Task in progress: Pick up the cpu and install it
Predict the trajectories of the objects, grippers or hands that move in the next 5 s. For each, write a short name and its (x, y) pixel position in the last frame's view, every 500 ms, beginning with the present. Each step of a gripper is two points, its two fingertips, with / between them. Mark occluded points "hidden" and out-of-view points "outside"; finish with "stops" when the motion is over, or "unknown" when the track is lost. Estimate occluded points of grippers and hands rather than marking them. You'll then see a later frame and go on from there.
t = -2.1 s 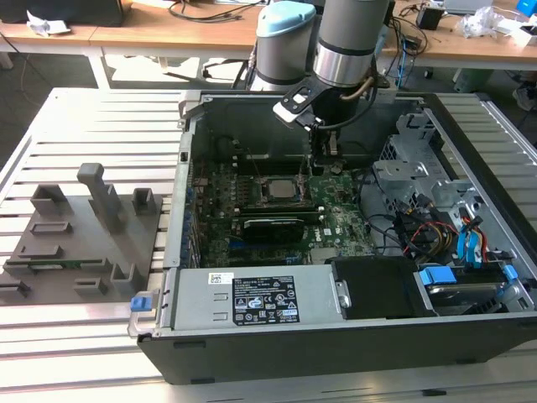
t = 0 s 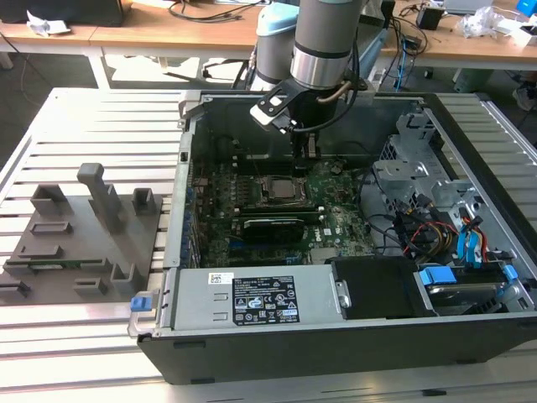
metal CPU socket load plate: (296, 178) (294, 179) (291, 181) (289, 182) (286, 184) (285, 185) stops
gripper: (296, 176)/(296, 176) (294, 177)/(294, 177) (290, 178)/(290, 178) (286, 179)/(286, 179) (283, 182)/(283, 182) (277, 184)/(277, 184) (272, 188)/(271, 187) (270, 189)/(270, 189) (270, 190)/(270, 190) (278, 190)/(278, 190) (285, 189)/(285, 189)

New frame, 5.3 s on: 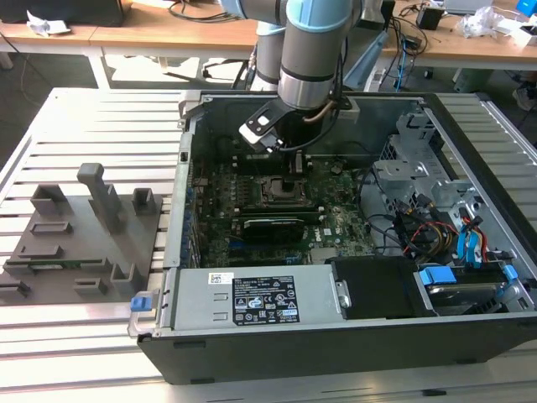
gripper: (286, 188)/(286, 188) (288, 180)/(288, 180) (289, 175)/(289, 175) (290, 172)/(290, 171) (290, 167)/(290, 167) (291, 163)/(291, 162) (292, 157)/(292, 157) stops

